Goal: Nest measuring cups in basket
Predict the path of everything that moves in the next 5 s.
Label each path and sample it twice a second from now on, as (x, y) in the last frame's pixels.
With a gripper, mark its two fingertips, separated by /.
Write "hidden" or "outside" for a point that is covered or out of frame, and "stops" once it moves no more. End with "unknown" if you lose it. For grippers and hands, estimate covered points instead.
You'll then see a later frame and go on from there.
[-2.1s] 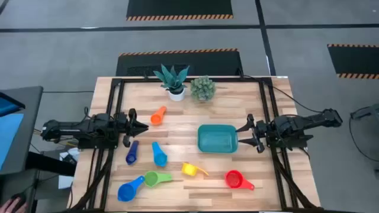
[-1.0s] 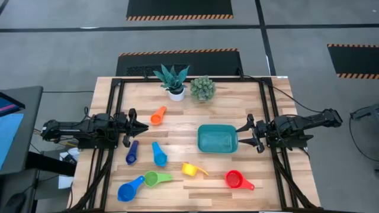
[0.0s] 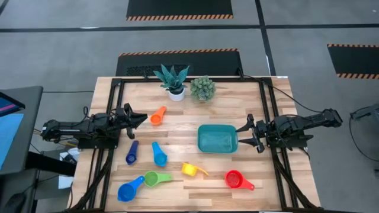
robot's left gripper: (148, 116)/(148, 117) (149, 124)/(149, 126) (149, 121)/(149, 123) (144, 107)/(144, 108) (145, 111)/(146, 113) (143, 104)/(143, 106) (138, 109)/(138, 111) (172, 120)/(172, 122) (196, 135)/(195, 137) (194, 151)/(193, 153) (192, 158)/(192, 158)
robot's right gripper: (238, 142)/(235, 132) (238, 141)/(235, 131) (242, 140)/(238, 131) (242, 137)/(239, 125) (243, 140)/(240, 128) (242, 140)/(238, 130) (246, 131)/(244, 119) (245, 129)/(243, 118) (240, 134)/(237, 124) (239, 141)/(236, 131) (240, 144)/(236, 134)

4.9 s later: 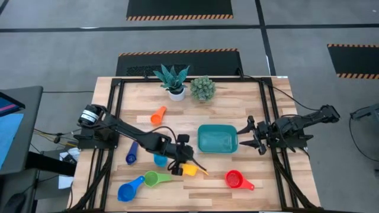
yellow measuring cup: (192, 170) (192, 176) (192, 187) stops
large blue measuring cup: (130, 189) (130, 189) (130, 189) (130, 189) (130, 189) (130, 189) (130, 189) (129, 189) (129, 189) (149, 178) (173, 164)
robot's left gripper: (192, 158)/(192, 158) (191, 169)/(191, 169) (185, 164)/(185, 164) (156, 174)/(156, 174) (137, 187)/(137, 187) (128, 190)/(129, 191) (120, 184)/(123, 189) (121, 184)/(124, 189) (121, 180)/(124, 185) (124, 186)/(125, 186) (156, 163)/(156, 163)

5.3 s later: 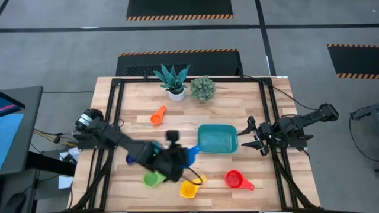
yellow measuring cup: (192, 187) (192, 187) (191, 187) (187, 192) (184, 195) stops
large blue measuring cup: (188, 156) (212, 160) (210, 169) (208, 172) (207, 171) (209, 170) (210, 169) stops
robot's left gripper: (187, 149)/(187, 149) (216, 151)/(216, 151) (217, 162)/(217, 162) (209, 164)/(209, 164) (210, 164)/(209, 165) (214, 157)/(211, 162) (180, 146)/(178, 153) (164, 134)/(165, 140) (167, 131)/(168, 136) stops
robot's right gripper: (242, 145)/(238, 135) (243, 145)/(238, 135) (241, 146)/(237, 137) (241, 147)/(237, 137) (241, 147)/(237, 137) (242, 148)/(237, 138) (247, 142)/(242, 131) (224, 144)/(220, 133) (216, 170)/(210, 160) (211, 182)/(205, 172) (208, 179)/(204, 171)

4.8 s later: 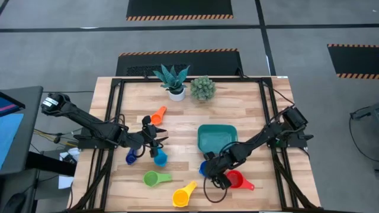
large blue measuring cup: (210, 169) (217, 167) (224, 165) (230, 167) (234, 172) (239, 177) (239, 179) stops
robot's left gripper: (167, 131)/(168, 137) (167, 131)/(168, 137) (167, 131)/(168, 137) (166, 131)/(168, 137) (167, 131)/(168, 137) (166, 131)/(168, 137) (166, 131)/(168, 137) (166, 131)/(168, 137) (167, 138)/(168, 144) (164, 137)/(166, 143) (156, 147)/(156, 148)
robot's right gripper: (211, 183)/(206, 174) (205, 182)/(205, 181) (210, 172)/(210, 171) (231, 177)/(231, 177) (233, 182)/(233, 181) (233, 186)/(233, 185) (234, 188)/(235, 184) (229, 185)/(230, 179) (202, 186)/(200, 180) (186, 192)/(183, 185) (207, 172)/(206, 168)

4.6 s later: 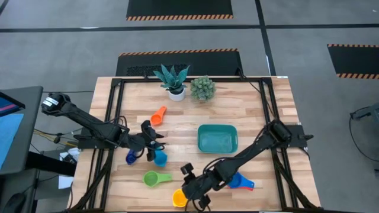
light blue measuring cup: (159, 156) (159, 156) (168, 159) (189, 166) stops
orange measuring cup: (158, 117) (158, 117) (158, 117) (158, 117) (158, 117) (162, 120) (182, 135) (185, 135) stops
small navy measuring cup: (132, 153) hidden hidden (132, 153) (132, 153) (132, 153) (132, 153) (132, 153) hidden (172, 153) (175, 153)
green measuring cup: (156, 178) (156, 178) (156, 178) (156, 178) (156, 178) (156, 178) (156, 178) (156, 178) (156, 178) (158, 178) (164, 179)
robot's left gripper: (164, 138)/(165, 143) (155, 149)/(155, 149) (153, 152)/(153, 152) (156, 139)/(156, 139) (149, 108)/(149, 108) (151, 115)/(151, 115) (148, 137)/(148, 137) (127, 147)/(127, 147) (142, 158)/(142, 158) (138, 170)/(138, 170) (156, 177)/(156, 177)
robot's right gripper: (184, 193)/(181, 187) (217, 168)/(216, 165) (240, 170)/(240, 170) (243, 172)/(243, 170) (245, 173)/(245, 172) (245, 173)/(245, 173) (245, 173)/(245, 172) (246, 174)/(246, 173) (247, 177)/(248, 176) stops

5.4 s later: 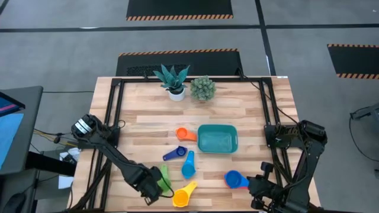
yellow measuring cup: (184, 195) (187, 198) (189, 199) (189, 199) (192, 198) (197, 196) stops
light blue measuring cup: (189, 166) (191, 165) (197, 163) stops
green measuring cup: (164, 180) (185, 178) (188, 176) stops
robot's left gripper: (147, 188)/(147, 188) (175, 178)/(175, 178) (150, 170)/(150, 170) (157, 186)/(157, 186) (170, 195)/(170, 195) (187, 198)/(187, 198) (154, 174)/(154, 174) (149, 163)/(149, 163) (149, 161)/(149, 161) (151, 162)/(151, 162) (152, 162)/(152, 162)
robot's right gripper: (247, 177)/(247, 177) (247, 178)/(247, 177) (243, 181)/(243, 180) (227, 176)/(227, 175) (234, 181)/(234, 181) (237, 182)/(237, 182) (232, 189)/(232, 189) (209, 202)/(209, 201) (206, 205)/(204, 203) (206, 207)/(199, 202) outside/(199, 207)

